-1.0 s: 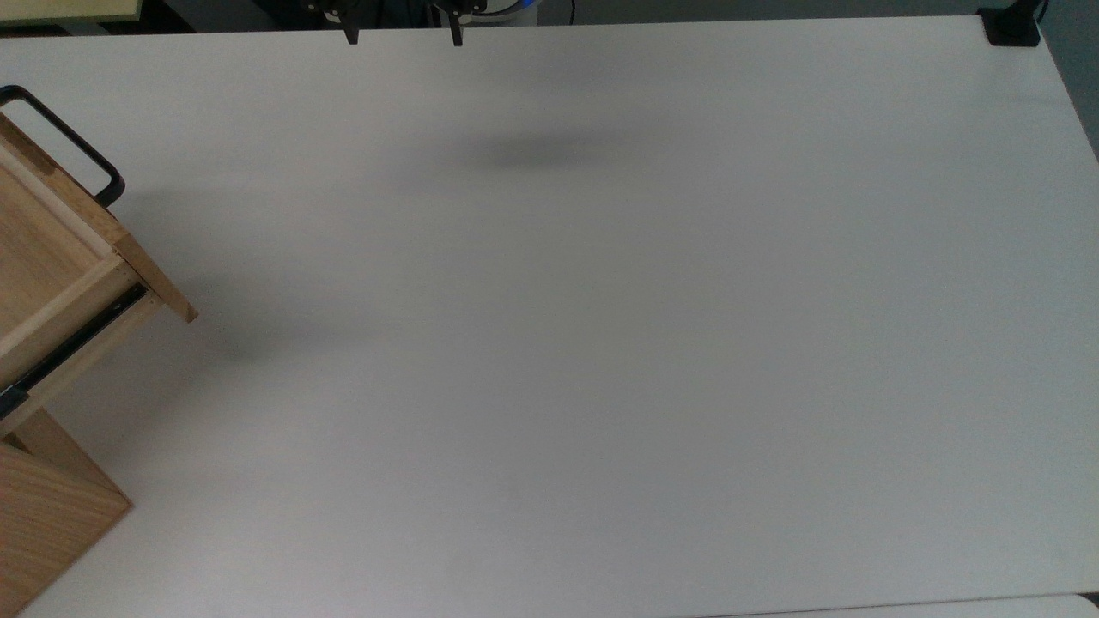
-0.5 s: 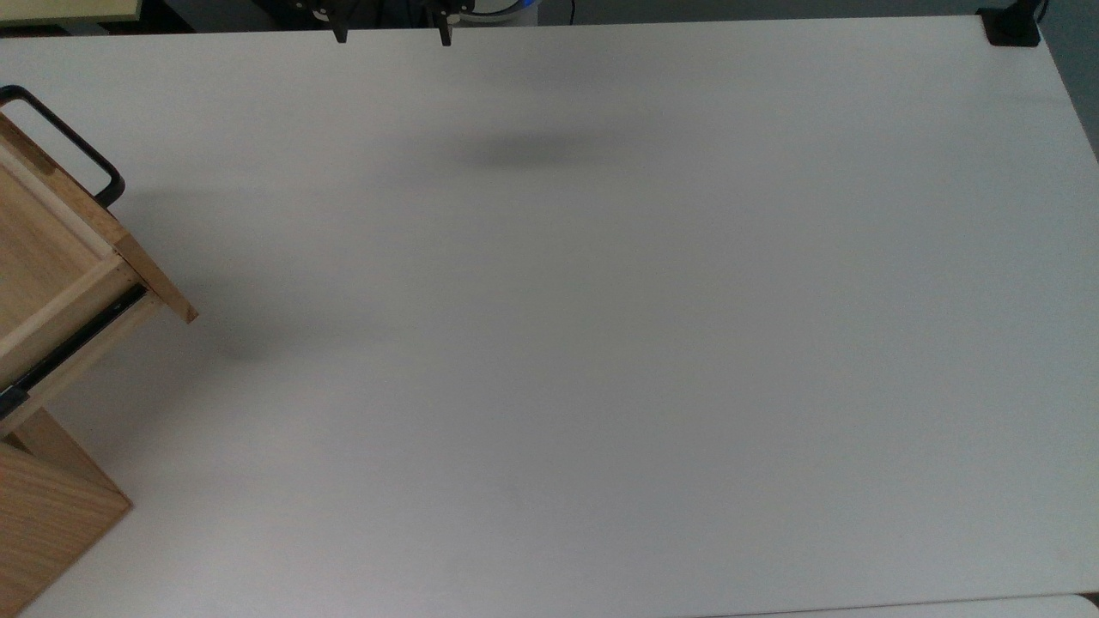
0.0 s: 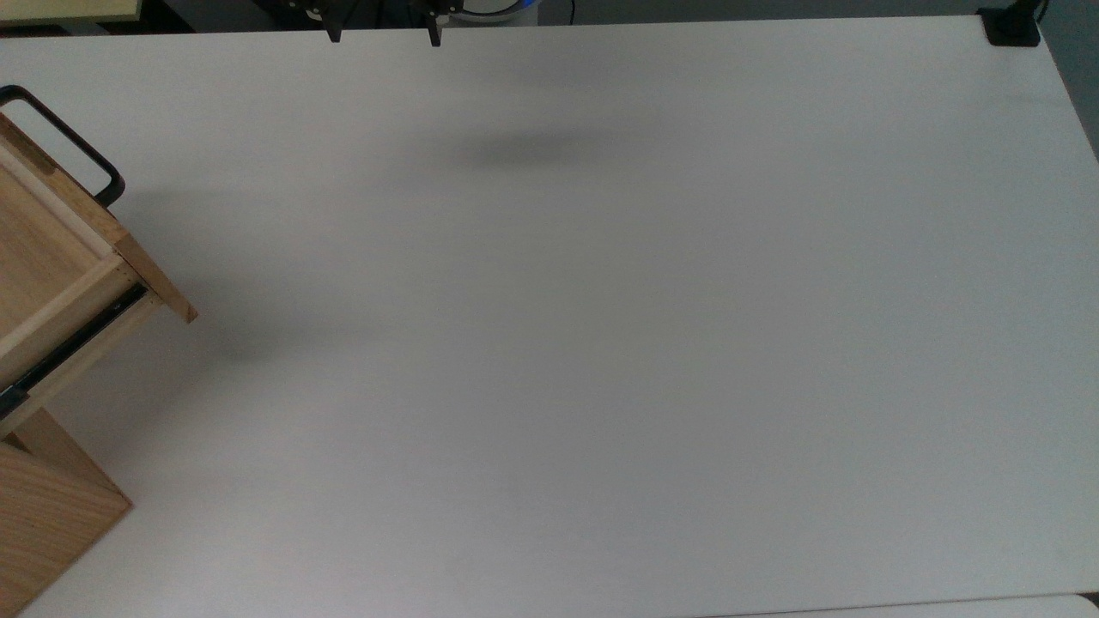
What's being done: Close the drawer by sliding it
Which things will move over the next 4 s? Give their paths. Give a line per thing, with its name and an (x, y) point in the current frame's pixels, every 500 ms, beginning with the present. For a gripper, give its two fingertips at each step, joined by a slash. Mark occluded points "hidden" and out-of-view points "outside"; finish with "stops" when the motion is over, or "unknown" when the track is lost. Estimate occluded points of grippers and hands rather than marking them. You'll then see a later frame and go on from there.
wooden drawer with black handle: (60, 271) (60, 271) (60, 271) (55, 279) (39, 324) (24, 378) hidden hidden hidden
gripper: (340, 44)/(431, 46) (358, 43)/(378, 45) (267, 85)/(270, 86) (169, 162)/(170, 162) (59, 239)/(60, 240) outside outside outside (78, 203)/(91, 212)

